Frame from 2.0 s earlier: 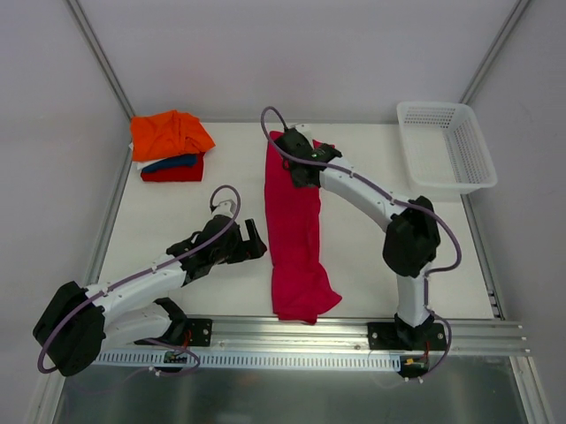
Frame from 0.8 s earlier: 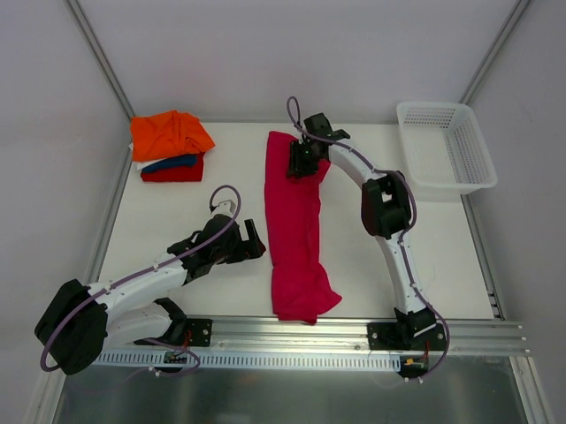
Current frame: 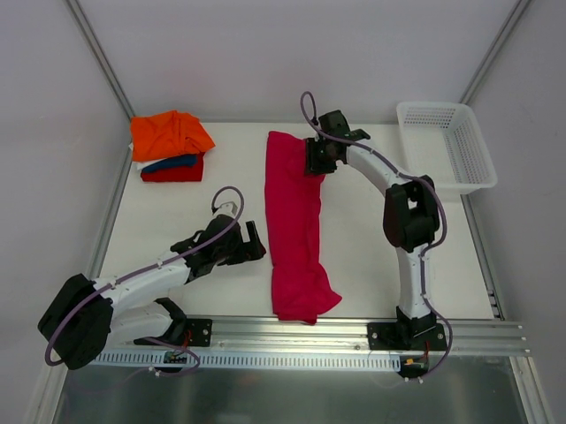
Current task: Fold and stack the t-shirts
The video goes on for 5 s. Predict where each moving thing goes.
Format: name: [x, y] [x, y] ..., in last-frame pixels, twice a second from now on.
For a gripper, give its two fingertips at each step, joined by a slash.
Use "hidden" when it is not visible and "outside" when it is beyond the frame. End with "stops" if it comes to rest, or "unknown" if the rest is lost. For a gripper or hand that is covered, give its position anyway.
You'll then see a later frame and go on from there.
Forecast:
robot's left gripper: [238, 254]/[264, 250] [249, 265]/[272, 261] [258, 281]/[280, 277] [264, 293]/[285, 289] [274, 303]/[295, 299] [277, 308]/[297, 303] [273, 314]/[286, 310] [273, 314]/[282, 310] [283, 310]/[284, 309] [275, 307]/[276, 307] [277, 307]/[278, 307]
robot's right gripper: [306, 174]/[314, 174] [323, 206]/[332, 206] [326, 240]/[339, 239] [324, 271]/[337, 271] [325, 287]/[340, 287] [315, 292]/[332, 292] [307, 295]/[321, 294] [312, 296]/[321, 296] [317, 297]/[317, 297] [320, 294]/[321, 294] [311, 299]/[325, 298]

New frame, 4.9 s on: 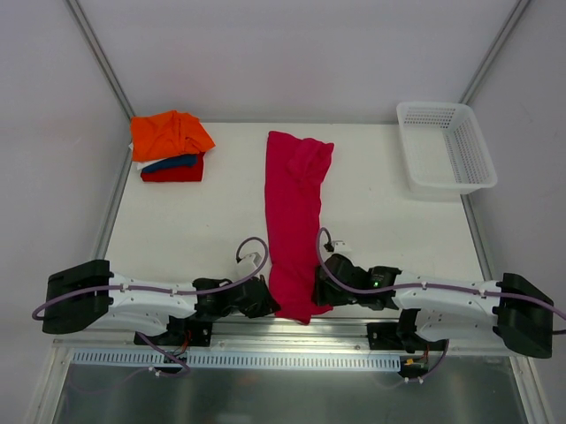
crimson t-shirt: [295, 224] [295, 221] [295, 216] [294, 208] [295, 193] [296, 189] [296, 187] [295, 185] stops
robot's left gripper: [277, 307]/[278, 307] [278, 308]/[279, 308] [273, 302]/[274, 302] [278, 274]/[279, 274] [274, 243]/[275, 243] [277, 217]/[278, 217] [275, 199]/[275, 199] [274, 191]/[275, 191] [276, 185]/[277, 185] [260, 189]/[285, 189] [253, 202]/[279, 201]
robot's right gripper: [312, 298]/[326, 297] [302, 302]/[308, 301] [305, 294]/[305, 294] [307, 273]/[307, 273] [315, 241]/[315, 241] [316, 215]/[316, 215] [310, 194]/[310, 194] [307, 188]/[307, 188] [308, 184]/[308, 184] [307, 187]/[316, 187] [312, 176]/[322, 175]

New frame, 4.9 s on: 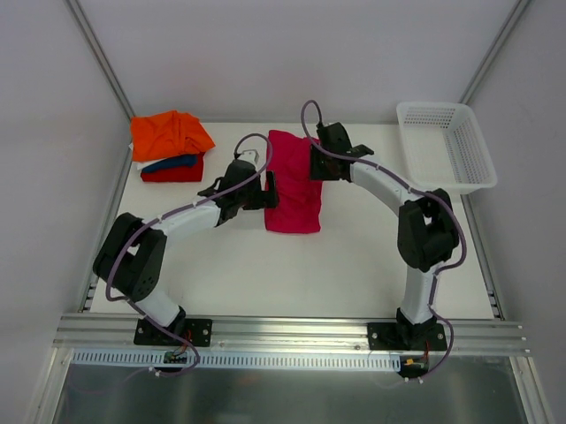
crimson t-shirt: [295, 182] [295, 182] [295, 182] [295, 182] [295, 182] [295, 181] [295, 173] stops
robot's left gripper: [252, 200]/[279, 199] [257, 215]/[283, 215] [256, 224]/[282, 223] [257, 222]/[283, 221] [253, 225]/[280, 224] [251, 227]/[278, 226] [251, 227]/[278, 226] [251, 227]/[278, 227] [249, 227]/[276, 227] [254, 224]/[280, 221] [261, 217]/[284, 212]
robot's right gripper: [311, 177]/[321, 177] [306, 207]/[316, 206] [306, 209]/[317, 208] [294, 203]/[303, 202] [291, 205]/[301, 204] [296, 193]/[305, 192] [299, 177]/[308, 177] [308, 154]/[317, 155] [330, 163]/[339, 165] [331, 191]/[344, 194] [326, 215]/[341, 218]

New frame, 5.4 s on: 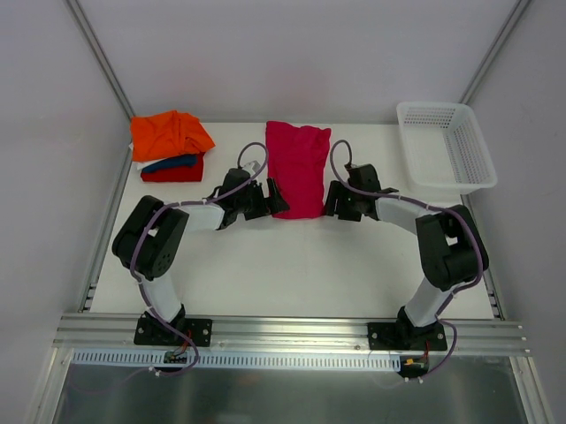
crimson t-shirt: [296, 170] [296, 170] [296, 170] [296, 170] [296, 170] [296, 170] [296, 170] [295, 178] [292, 197] [294, 205] [296, 206]
robot's left gripper: [268, 212]/[289, 207] [270, 211]/[290, 205] [270, 211]/[290, 206] [269, 213]/[288, 207] [273, 212]/[291, 206] [275, 211]/[290, 206] [278, 216]/[283, 214] [278, 222]/[278, 222] [275, 246]/[275, 246] [271, 242]/[272, 242] [273, 226]/[274, 226]
robot's right gripper: [322, 213]/[338, 216] [313, 203]/[328, 208] [317, 207]/[331, 212] [324, 208]/[338, 214] [320, 202]/[332, 208] [310, 206]/[319, 210] [311, 211]/[311, 211] [311, 217]/[311, 217] [311, 236]/[311, 236] [317, 239]/[318, 239] [322, 224]/[322, 224]

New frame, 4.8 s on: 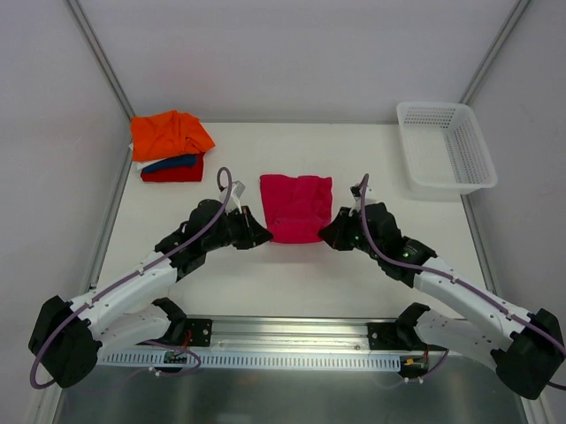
crimson t-shirt: [296, 208] [296, 203] [299, 201] [298, 200] [297, 196] [296, 188] [298, 190] stops
robot's left gripper: [271, 234]/[272, 234] [277, 216]/[277, 216] [276, 201]/[277, 201] [275, 193]/[275, 193] [271, 182]/[271, 181] [259, 169]/[278, 165] [250, 178]/[272, 172] [250, 192]/[271, 185] [251, 197]/[270, 188] [257, 194]/[273, 184] [268, 192]/[280, 182]
robot's right gripper: [321, 232]/[321, 232] [319, 215]/[319, 215] [324, 198]/[324, 198] [319, 188]/[319, 188] [314, 176]/[314, 176] [309, 162]/[317, 163] [317, 183]/[328, 184] [324, 174]/[338, 175] [336, 179]/[350, 180] stops

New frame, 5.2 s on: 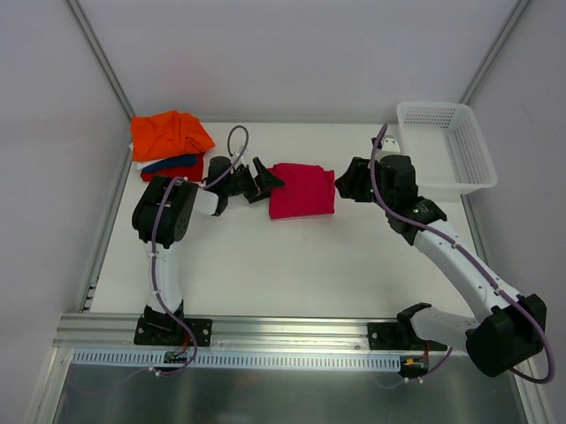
crimson t-shirt: [301, 191] [304, 192] [307, 192] [285, 167] [256, 132] [220, 118] [196, 116] [186, 105] [168, 107] [173, 123] [176, 132]
robot's left gripper: [273, 194]/[285, 184] [286, 201]/[289, 199] [287, 199]/[288, 199] [273, 162]/[273, 162] [252, 124]/[253, 124] [209, 106]/[209, 105] [195, 103]/[196, 103] [179, 93]/[179, 93] [159, 98]/[160, 98] [166, 131]/[167, 130] [154, 145]/[163, 139]
robot's right gripper: [336, 182]/[350, 183] [336, 182]/[350, 183] [336, 182]/[350, 183] [336, 181]/[350, 182] [336, 181]/[350, 182] [336, 182]/[350, 183] [336, 183]/[349, 184] [335, 187]/[348, 188] [336, 187]/[349, 188] [342, 187]/[355, 187] [342, 193]/[355, 193]

